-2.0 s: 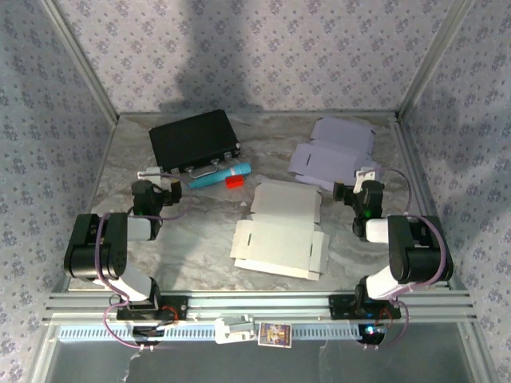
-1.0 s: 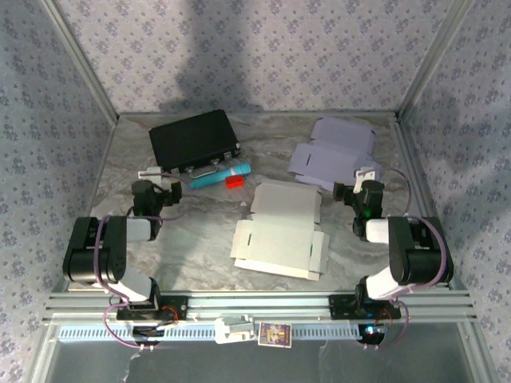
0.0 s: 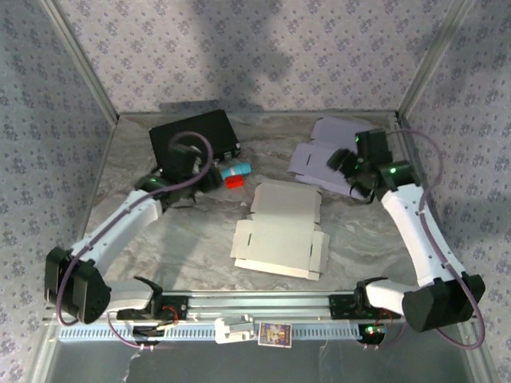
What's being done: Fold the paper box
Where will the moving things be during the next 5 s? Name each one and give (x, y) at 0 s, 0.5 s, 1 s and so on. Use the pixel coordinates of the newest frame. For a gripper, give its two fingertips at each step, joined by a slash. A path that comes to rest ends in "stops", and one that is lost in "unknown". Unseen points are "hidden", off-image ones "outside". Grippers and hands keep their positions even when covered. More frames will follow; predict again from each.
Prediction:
white paper box: (281, 231) (281, 231) (273, 228) (271, 227) (272, 228) (272, 228) (272, 226) (272, 226) (272, 224) (272, 221) (276, 207)
robot's left gripper: (201, 184)/(217, 178) (242, 227)/(257, 226) (237, 221)/(250, 219) (237, 222)/(249, 219) (237, 222)/(250, 219) (239, 221)/(251, 218) (239, 220)/(251, 218) (240, 219)/(252, 217) (239, 219)/(252, 216) (239, 218)/(251, 216) (225, 187)/(244, 190)
robot's right gripper: (336, 164)/(356, 181) (315, 234)/(331, 251) (319, 224)/(333, 240) (311, 222)/(326, 234) (308, 226)/(322, 235) (306, 229)/(318, 239) (308, 227)/(317, 235) (311, 226)/(316, 233) (312, 223)/(316, 229) (314, 223)/(314, 224) (315, 197)/(316, 198)

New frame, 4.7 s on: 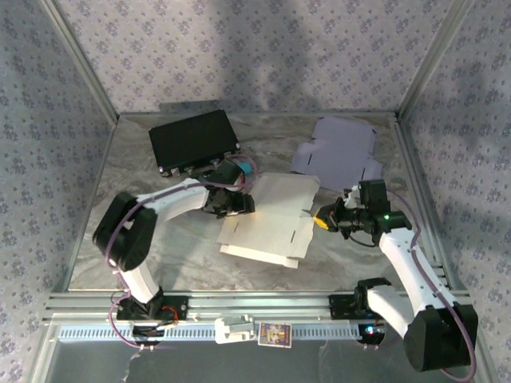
white paper box: (272, 220) (278, 199) (284, 180) (287, 172) (291, 164) (292, 159) (283, 185) (285, 199) (280, 199) (276, 192) (277, 192)
robot's left gripper: (232, 214)/(250, 211) (223, 206)/(240, 220) (229, 203)/(244, 220) (234, 197)/(244, 209) (242, 192)/(243, 193) (242, 179)/(242, 179) (237, 197)/(237, 198) (238, 193)/(238, 193) (234, 185)/(234, 185) (227, 169)/(240, 184) (203, 195)/(222, 205)
robot's right gripper: (314, 218)/(314, 218) (315, 181)/(315, 181) (313, 174)/(313, 174) (315, 170)/(315, 170) (316, 154)/(317, 159) (342, 118)/(349, 135) (317, 133)/(328, 152) (286, 144)/(292, 164) (287, 150)/(289, 158) (296, 156)/(296, 157) (305, 156)/(305, 157)

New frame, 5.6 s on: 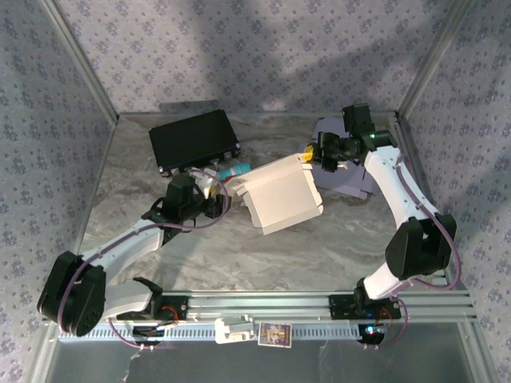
white paper box: (278, 192) (277, 191) (269, 192) (265, 194) (265, 196) (266, 197) (267, 197) (267, 196) (264, 198) stops
robot's left gripper: (215, 191)/(230, 197) (225, 192)/(225, 192) (217, 197)/(217, 197) (219, 205)/(219, 205) (219, 204)/(219, 204) (218, 204)/(219, 204) (218, 205)/(219, 205) (214, 202)/(223, 204) (207, 184)/(216, 177) (220, 177)/(228, 167) (226, 183)/(235, 173)
robot's right gripper: (304, 156)/(304, 157) (305, 156)/(304, 158) (323, 134)/(325, 158) (272, 147)/(280, 164) (246, 150)/(252, 158) (247, 156)/(251, 161) (251, 158)/(254, 161) (252, 160)/(252, 160) (252, 161)/(253, 161) stops

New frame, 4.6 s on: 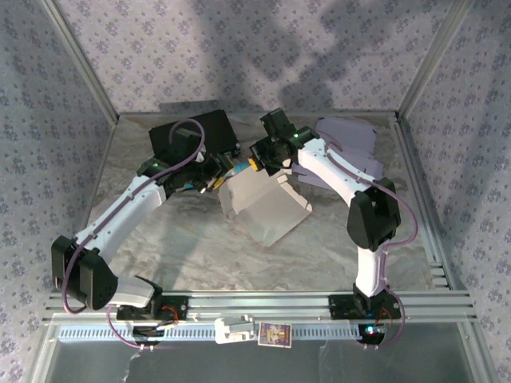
white paper box: (263, 200) (263, 200) (264, 199) (265, 196) (266, 192) (267, 188) (268, 185) (268, 188) (275, 206) (278, 209) (280, 206)
robot's left gripper: (222, 179)/(231, 169) (227, 183)/(236, 173) (230, 181)/(239, 171) (194, 171)/(198, 163) (217, 191)/(218, 188) (227, 185)/(227, 182) (233, 184)/(234, 181) (231, 191)/(234, 184) (206, 220)/(215, 214) (209, 217)/(214, 217) (227, 218)/(234, 221)
robot's right gripper: (253, 164)/(253, 164) (253, 164)/(253, 164) (254, 164)/(254, 165) (271, 154)/(271, 154) (286, 149)/(286, 150) (285, 149)/(285, 150) (284, 147)/(284, 147) (283, 149)/(283, 149) (276, 164)/(276, 164) (270, 183)/(270, 184) (266, 177)/(266, 177)

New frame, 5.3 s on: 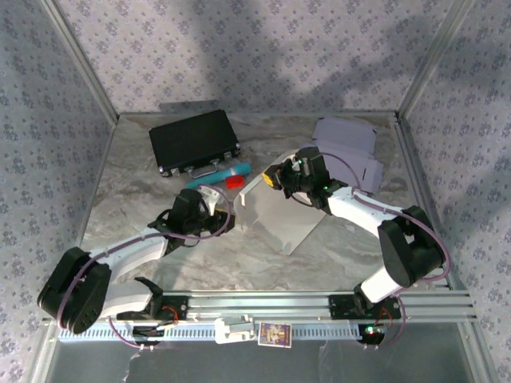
robot's left gripper: (228, 215)/(236, 218) (234, 211)/(242, 215) (235, 209)/(242, 212) (234, 207)/(243, 210) (233, 207)/(243, 210) (219, 206)/(230, 208) (213, 215)/(223, 217) (226, 219)/(235, 221) (231, 219)/(240, 221) (232, 216)/(242, 218) (234, 213)/(244, 215)
robot's right gripper: (264, 174)/(264, 174) (262, 173)/(262, 173) (259, 173)/(259, 173) (255, 172)/(256, 173) (256, 174)/(256, 174) (252, 177)/(252, 177) (252, 181)/(253, 181) stops

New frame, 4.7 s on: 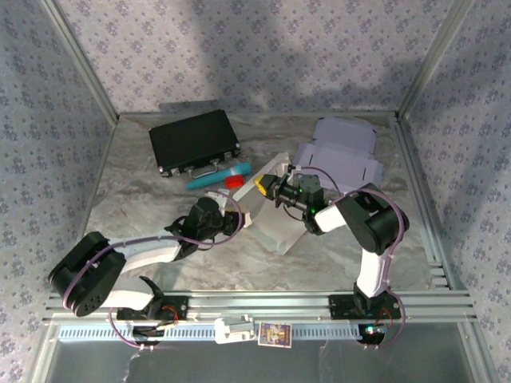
robot's left gripper: (233, 213)/(243, 215) (236, 212)/(246, 214) (236, 210)/(244, 212) (238, 210)/(245, 212) (237, 208)/(249, 210) (233, 220)/(243, 224) (228, 220)/(235, 222) (237, 213)/(242, 214) (239, 208)/(246, 210) (239, 204)/(247, 205) (240, 202)/(247, 202)
robot's right gripper: (255, 180)/(255, 180) (255, 180)/(255, 180) (257, 179)/(257, 179) (257, 178)/(257, 178) (257, 179)/(257, 179) (258, 179)/(258, 180) (258, 179)/(258, 179) (258, 179)/(258, 179) (259, 177)/(259, 178) (261, 175)/(261, 176) (264, 173)/(264, 174)

